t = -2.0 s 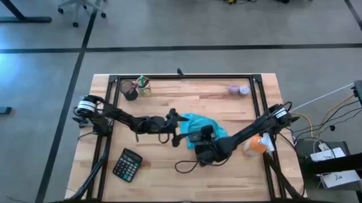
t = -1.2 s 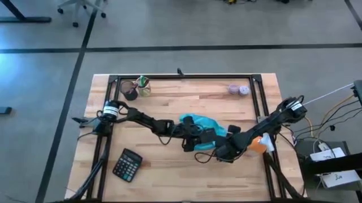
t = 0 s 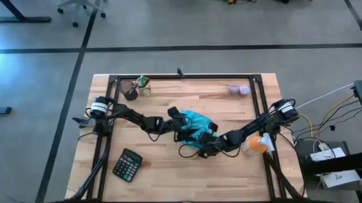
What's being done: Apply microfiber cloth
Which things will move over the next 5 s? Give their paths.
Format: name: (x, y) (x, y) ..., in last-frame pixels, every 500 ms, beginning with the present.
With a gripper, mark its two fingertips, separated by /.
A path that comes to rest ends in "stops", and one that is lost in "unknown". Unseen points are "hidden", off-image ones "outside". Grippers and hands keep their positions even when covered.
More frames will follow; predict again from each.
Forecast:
black smartphone: (195, 136) (190, 137) (189, 136) (189, 135) (188, 134) (191, 135) (194, 133) (189, 135) (192, 136) (194, 137) (196, 138)
left gripper: (198, 129)/(196, 139) (194, 130)/(191, 140) (194, 130)/(191, 140) (195, 130)/(191, 139) (196, 129)/(191, 139) (193, 130)/(190, 139) (192, 129)/(190, 138) (191, 131)/(188, 139) (193, 132)/(190, 140) (194, 134)/(191, 141) (195, 135)/(192, 142)
right gripper: (194, 136)/(193, 139) (192, 136)/(191, 139) (193, 136)/(192, 139) (195, 137)/(194, 139) (197, 137)/(195, 140) (195, 133)/(194, 136) (204, 130)/(203, 133) (197, 131)/(196, 134) (200, 131)/(199, 133) (203, 130)/(201, 133) (206, 130)/(205, 133)

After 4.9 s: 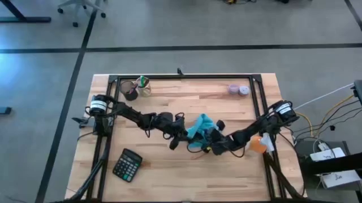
teal microfiber cloth: (201, 131) (203, 132) (203, 132) (201, 131) (202, 133) (202, 134) (203, 137) (204, 134) (202, 133) (195, 133) (189, 132)
black smartphone: (196, 138) (196, 139) (200, 140) (203, 139) (203, 138) (203, 138) (205, 139) (206, 136) (199, 137) (191, 136) (186, 135)
left gripper: (195, 135)/(192, 142) (196, 134)/(193, 143) (204, 135)/(201, 143) (206, 133)/(204, 142) (204, 137)/(202, 145) (202, 141)/(201, 148) (199, 145)/(200, 151) (201, 140)/(202, 147) (194, 138)/(195, 143) (186, 134)/(186, 139) (182, 131)/(181, 136)
right gripper: (205, 130)/(204, 133) (210, 131)/(209, 134) (211, 132)/(210, 134) (211, 132)/(210, 135) (211, 132)/(210, 135) (211, 132)/(210, 134) (211, 131)/(210, 134) (211, 130)/(210, 133) (204, 130)/(204, 133) (198, 134)/(198, 137) (193, 134)/(193, 137)

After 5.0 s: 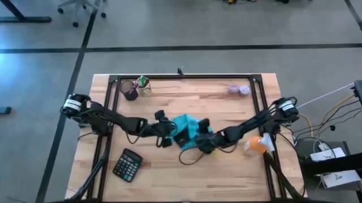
teal microfiber cloth: (189, 132) (189, 131) (189, 130) (191, 129) (193, 129) (193, 129) (195, 129) stops
right gripper: (193, 134)/(193, 137) (199, 125)/(199, 127) (190, 133)/(191, 136) (188, 129)/(188, 132) (186, 128)/(187, 130) (187, 130)/(187, 133) (188, 136)/(189, 139) (188, 139)/(189, 142) stops

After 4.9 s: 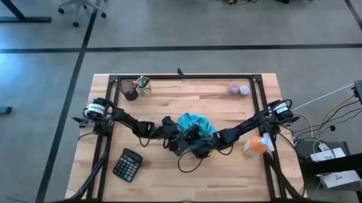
black smartphone: (183, 142) (183, 142) (183, 142) (183, 142) (181, 139) (181, 138) (181, 137) (182, 136) (190, 130) (205, 109) (228, 114)
left gripper: (186, 136)/(184, 142) (186, 136)/(184, 142) (186, 136)/(184, 142) (186, 136)/(184, 142) (186, 134)/(184, 140) (186, 133)/(184, 139) (186, 133)/(184, 139) (186, 133)/(185, 139) (185, 131)/(184, 135) (182, 124)/(182, 127) (181, 116)/(181, 119)
right gripper: (187, 139)/(188, 142) (187, 143)/(188, 145) (186, 140)/(187, 143) (186, 141)/(186, 144) (184, 143)/(186, 145) (184, 141)/(186, 145) (185, 141)/(186, 145) (183, 137)/(187, 143) (185, 128)/(192, 135) (199, 108)/(208, 114) (222, 112)/(233, 111)

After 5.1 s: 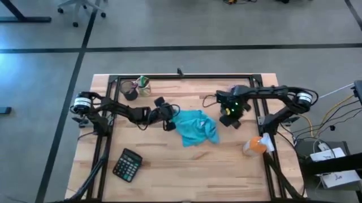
teal microfiber cloth: (195, 127) (196, 128) (197, 141) (197, 142) (196, 141) (195, 141) (195, 142) (200, 149) (216, 144) (216, 143) (220, 152)
black smartphone: (233, 117) (240, 123) (238, 122) (237, 123) (247, 129) stops
left gripper: (180, 114)/(181, 117) (182, 126)/(182, 129) (184, 142)/(184, 144) (184, 142)/(184, 145) (182, 138)/(182, 142) (183, 121)/(182, 127) (183, 130)/(183, 134) (196, 143)/(196, 146) (208, 136)/(206, 140) (191, 131)/(190, 136) (176, 130)/(176, 133)
right gripper: (227, 115)/(238, 112) (234, 122)/(245, 117) (231, 121)/(243, 117) (230, 120)/(242, 115) (240, 122)/(252, 124) (230, 117)/(240, 117) (204, 130)/(210, 133) (208, 142)/(210, 143) (224, 135)/(227, 135) (224, 132)/(226, 133) (224, 143)/(226, 144)

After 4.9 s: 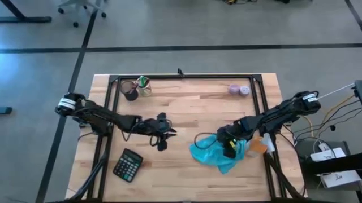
left gripper: (177, 131)/(177, 135) (170, 125)/(170, 128) (163, 119)/(163, 121) (156, 112)/(156, 114) (151, 111)/(151, 113) (146, 110)/(146, 111) (144, 108)/(144, 110) (142, 107)/(143, 108) (143, 108)/(144, 109) (145, 109)/(145, 110) (145, 110)/(145, 111)
right gripper: (225, 144)/(227, 145) (223, 138)/(225, 139) (222, 131)/(222, 132) (220, 125)/(220, 126) (223, 123)/(223, 124) (226, 122)/(226, 123) (227, 123)/(227, 124) stops

